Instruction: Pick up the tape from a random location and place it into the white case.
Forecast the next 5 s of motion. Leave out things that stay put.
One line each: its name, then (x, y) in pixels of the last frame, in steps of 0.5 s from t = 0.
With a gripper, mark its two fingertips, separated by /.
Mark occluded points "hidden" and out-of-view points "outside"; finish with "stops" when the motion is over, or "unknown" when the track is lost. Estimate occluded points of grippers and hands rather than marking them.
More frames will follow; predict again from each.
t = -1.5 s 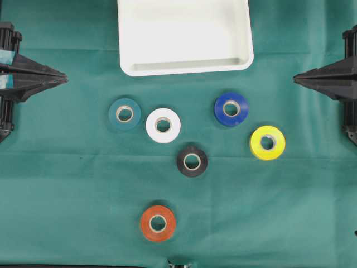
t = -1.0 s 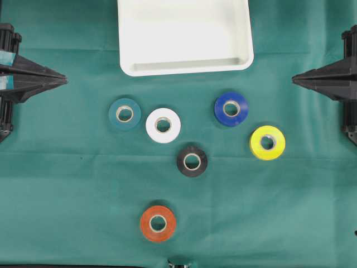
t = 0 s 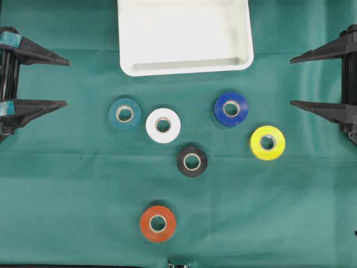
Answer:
robot's left gripper: (73, 60)/(67, 111) (73, 69)/(65, 120) (70, 105)/(51, 156) (77, 112)/(58, 162) (134, 128)/(116, 180) (197, 147)/(181, 201) (211, 151)/(196, 206) (210, 152)/(195, 204) (207, 147)/(194, 195) (200, 144)/(187, 191) (201, 142)/(189, 190)
robot's right gripper: (298, 108)/(295, 56) (298, 108)/(295, 56) (298, 107)/(295, 56) (296, 108)/(293, 56) (294, 108)/(291, 57) (293, 108)/(290, 58) (292, 109)/(289, 58) (292, 109)/(289, 59) (291, 110)/(288, 60) stops

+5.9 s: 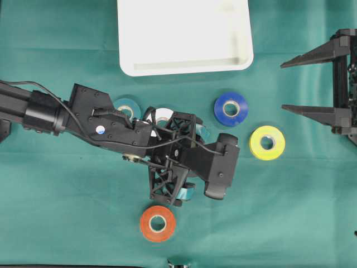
robot's left gripper: (202, 147)/(192, 188) (197, 150)/(188, 188) (195, 156)/(185, 191) (194, 158)/(185, 191) (188, 170)/(186, 177) (188, 170)/(186, 177) (190, 169)/(188, 176) (195, 166)/(192, 175) (196, 163)/(193, 172) stops
robot's right gripper: (289, 112)/(285, 62) (288, 112)/(284, 63) (285, 113)/(281, 65) (284, 114)/(281, 65) (284, 114)/(281, 66) (284, 115)/(280, 66) (284, 115)/(280, 67) (284, 118)/(280, 70) (285, 121)/(280, 73) stops

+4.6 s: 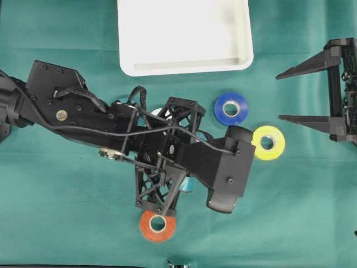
black tape roll: hidden hidden hidden hidden (175, 8) (174, 9) (173, 16) (172, 20) (170, 23) (170, 26) (170, 29)
robot's left gripper: (197, 164)/(194, 173) (197, 164)/(194, 173) (199, 136)/(197, 146) (187, 67)/(187, 76) (179, 22)/(179, 31) (177, 15)/(178, 24) (174, 24)/(175, 33) (173, 23)/(175, 31) (176, 28)/(177, 34) (175, 33)/(176, 39) (172, 18)/(179, 50)

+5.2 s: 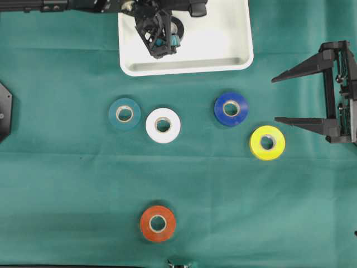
robot's left gripper: (170, 14)/(178, 48) (167, 10)/(175, 46) outside/(179, 34) outside/(174, 24) outside/(175, 34) (185, 48)/(184, 95) (190, 91)/(185, 139) (175, 85)/(169, 134) (125, 63)/(120, 116) (75, 48)/(74, 99) (67, 50)/(66, 100)

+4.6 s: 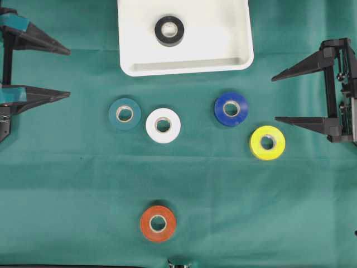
robot's right gripper: (280, 123)/(275, 75) (280, 123)/(275, 76) (280, 123)/(275, 75) (274, 124)/(269, 76) (235, 125)/(230, 77) (172, 127)/(169, 78) (119, 128)/(117, 78) (101, 126)/(101, 76) (107, 126)/(110, 81) (112, 128)/(116, 85) (113, 128)/(117, 86)

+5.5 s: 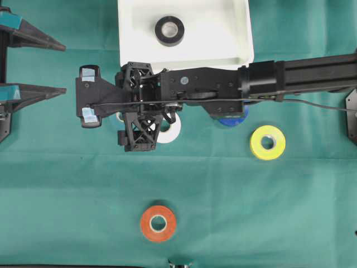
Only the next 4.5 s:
robot's right gripper: (118, 134)/(122, 95) (125, 140)/(129, 104) (125, 141)/(129, 107) (124, 138)/(128, 108) (126, 127)/(128, 115) (126, 127)/(128, 115) (126, 118)/(128, 105) (120, 102)/(123, 87) (116, 91)/(118, 74) (114, 93)/(117, 76)

